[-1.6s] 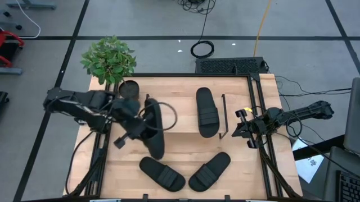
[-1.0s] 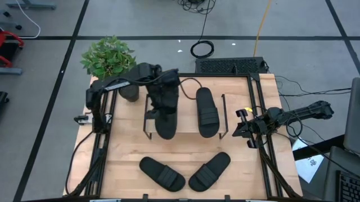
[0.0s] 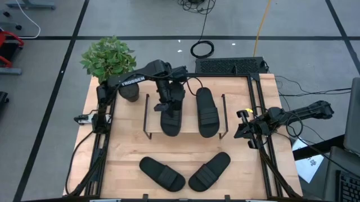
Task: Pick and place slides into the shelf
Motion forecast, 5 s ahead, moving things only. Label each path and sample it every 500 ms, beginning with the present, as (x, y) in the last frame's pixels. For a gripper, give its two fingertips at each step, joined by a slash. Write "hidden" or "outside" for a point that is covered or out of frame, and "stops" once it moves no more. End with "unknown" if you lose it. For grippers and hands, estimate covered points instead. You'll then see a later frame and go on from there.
robot's left gripper: (172, 117)/(172, 117) (174, 118)/(174, 118) (175, 116)/(175, 116) (177, 111)/(175, 114) (177, 107)/(173, 116) (177, 97)/(172, 109) (169, 96)/(168, 103) (162, 109)/(162, 109) (156, 110)/(156, 110) (160, 114)/(160, 114) (163, 118)/(163, 118)
robot's right gripper: (235, 137)/(235, 137) (235, 137)/(235, 137) (235, 137)/(235, 137) (235, 137)/(235, 137) (236, 137)/(236, 137) (236, 137)/(236, 137) (236, 137)/(236, 137) (232, 132)/(232, 132) (232, 133)/(232, 133) (231, 133)/(231, 133) (230, 130)/(230, 130)

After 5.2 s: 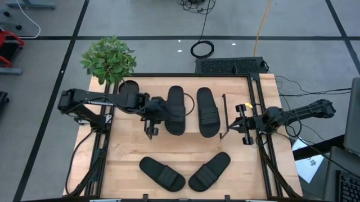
robot's left gripper: (164, 119)/(164, 119) (160, 117)/(160, 117) (148, 124)/(148, 124) (152, 120)/(152, 120) (152, 120)/(151, 120) (151, 120)/(151, 121) (151, 120)/(151, 121) (150, 123)/(150, 123) (148, 132)/(148, 132) (149, 119)/(149, 119) (143, 113)/(143, 113)
robot's right gripper: (229, 127)/(229, 127) (229, 127)/(229, 127) (224, 108)/(224, 108) (220, 111)/(220, 111) (221, 115)/(221, 115) (218, 118)/(218, 118) (217, 121)/(217, 121) (227, 120)/(227, 120) (243, 130)/(243, 130) (221, 135)/(221, 135) (239, 134)/(239, 134)

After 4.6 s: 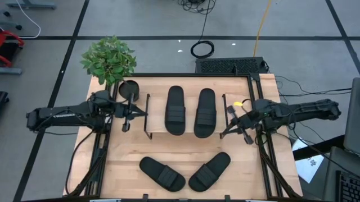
robot's left gripper: (147, 115)/(147, 115) (143, 114)/(143, 114) (141, 125)/(141, 125) (142, 142)/(142, 142) (141, 150)/(141, 150) (147, 166)/(147, 166) (156, 169)/(155, 172) (156, 167)/(154, 178) (160, 171)/(158, 183) (167, 178)/(165, 188) (160, 191)/(160, 191)
robot's right gripper: (223, 133)/(223, 133) (241, 139)/(241, 139) (241, 154)/(241, 154) (232, 158)/(232, 158) (231, 151)/(231, 151) (233, 150)/(233, 150) stops

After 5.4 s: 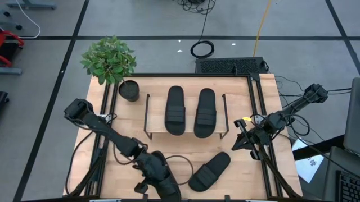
black slide sandal: (166, 178) (161, 185) (162, 182) (160, 180) (160, 180) (160, 180) (160, 180) (160, 180) (160, 180) (160, 180) (159, 171)
robot's left gripper: (159, 190)/(159, 190) (154, 197)/(154, 197) (157, 190)/(157, 191) (160, 180)/(157, 187) (159, 175)/(155, 186) (160, 168)/(155, 181) (162, 194)/outside (167, 193)/(167, 198) (163, 194)/outside (163, 182)/(162, 196) (158, 178)/(157, 185)

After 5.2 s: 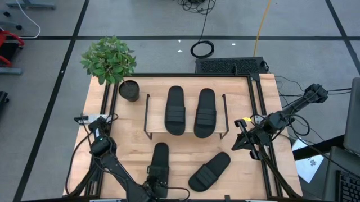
black slide sandal: (159, 170) (159, 168) (160, 167) (160, 166) (160, 166) (160, 166) (160, 165) (161, 164) (163, 160) (167, 150) (169, 137)
robot's left gripper: (157, 179)/(157, 180) (155, 179)/(155, 181) (158, 178)/(158, 182) (156, 181)/(156, 181) (157, 184)/(156, 191) (162, 173)/(159, 186) (162, 164)/(160, 177) (159, 164)/(158, 172) (160, 164)/(160, 164) (166, 154)/(166, 154) (169, 143)/(169, 143)

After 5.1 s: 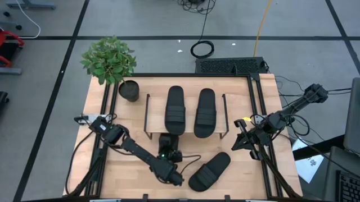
robot's left gripper: (169, 141)/(169, 141) (165, 136)/(165, 137) (165, 136)/(165, 140) (163, 137)/(164, 146) (166, 160)/(166, 168) (164, 165)/(164, 165) (165, 158)/(165, 158) (166, 155)/(166, 155) (165, 156)/(165, 156) (168, 176)/(168, 176) (151, 136)/(151, 136)

